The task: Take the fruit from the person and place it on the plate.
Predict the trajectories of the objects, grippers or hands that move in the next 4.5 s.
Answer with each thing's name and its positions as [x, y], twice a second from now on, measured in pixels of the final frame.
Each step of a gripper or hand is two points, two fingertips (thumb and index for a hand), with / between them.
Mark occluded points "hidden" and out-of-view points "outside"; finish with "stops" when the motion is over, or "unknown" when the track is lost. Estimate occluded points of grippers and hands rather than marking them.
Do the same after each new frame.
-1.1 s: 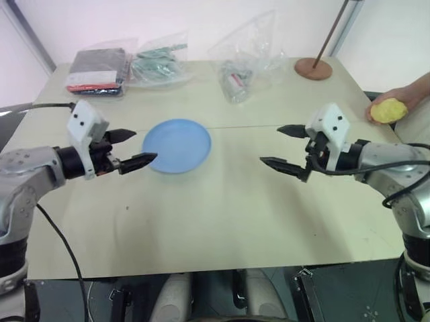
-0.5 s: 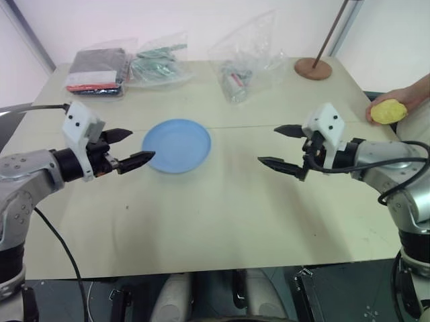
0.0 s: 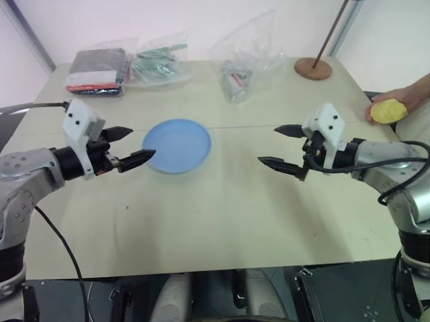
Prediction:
yellow pear: [388, 111] [320, 76] [255, 41] [256, 42] [255, 42] [253, 43] [241, 54] [194, 103] [179, 133] [161, 133]
left gripper: [133, 130]/[156, 151] [135, 129]/[158, 149] [140, 127]/[162, 147] [141, 126]/[164, 146] [142, 128]/[164, 148] [143, 126]/[166, 145] [140, 123]/[164, 143] [122, 123]/[148, 141] [103, 131]/[131, 146] [106, 132]/[133, 148]
right gripper: [274, 129]/[257, 158] [274, 124]/[256, 151] [274, 99]/[251, 116] [271, 65]/[245, 71] [259, 46]/[236, 50] [256, 43]/[235, 50] [242, 52]/[223, 61] [197, 98]/[179, 113] [181, 125]/[167, 142] [189, 128]/[173, 146]
person's hand: [372, 101]/[370, 121] [308, 67]/[302, 83] [246, 29]/[233, 40] [247, 32]/[233, 41] [247, 36]/[234, 43] outside outside [386, 106]/[389, 113] [361, 95]/[368, 104] [358, 94]/[363, 104]

